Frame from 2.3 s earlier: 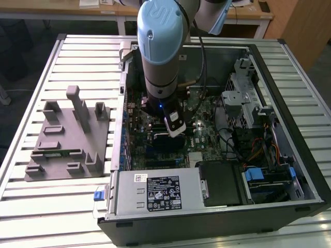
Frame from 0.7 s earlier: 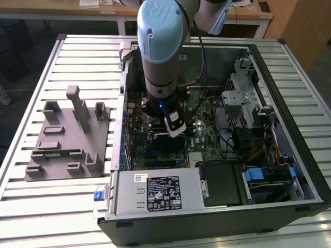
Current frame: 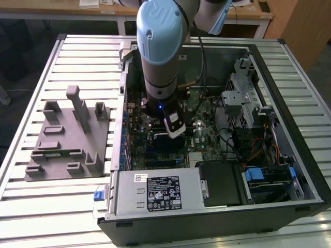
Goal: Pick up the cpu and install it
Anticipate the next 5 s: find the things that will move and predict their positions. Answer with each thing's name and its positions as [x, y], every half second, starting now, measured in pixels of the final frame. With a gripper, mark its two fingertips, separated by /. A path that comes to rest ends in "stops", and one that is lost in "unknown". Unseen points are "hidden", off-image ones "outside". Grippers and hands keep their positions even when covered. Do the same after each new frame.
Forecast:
gripper: [154, 134]/[154, 134] [154, 133]/[154, 133] [154, 133]/[154, 133] [154, 132]/[154, 132] [154, 132]/[154, 132] [154, 133]/[154, 133] [154, 133]/[154, 133] [154, 133]/[154, 133] [154, 131]/[154, 131] [154, 127]/[154, 127] [154, 123]/[153, 123]

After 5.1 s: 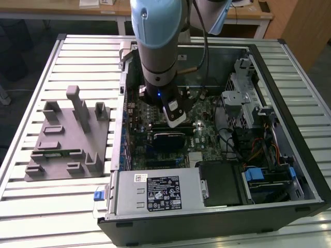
gripper: [154, 122]/[153, 122] [154, 122]/[154, 122] [157, 125]/[157, 125] [160, 126]/[160, 126] [162, 126]/[162, 126] [164, 124]/[164, 124] [167, 123]/[167, 123] [169, 121]/[169, 121] [171, 120]/[171, 120] stops

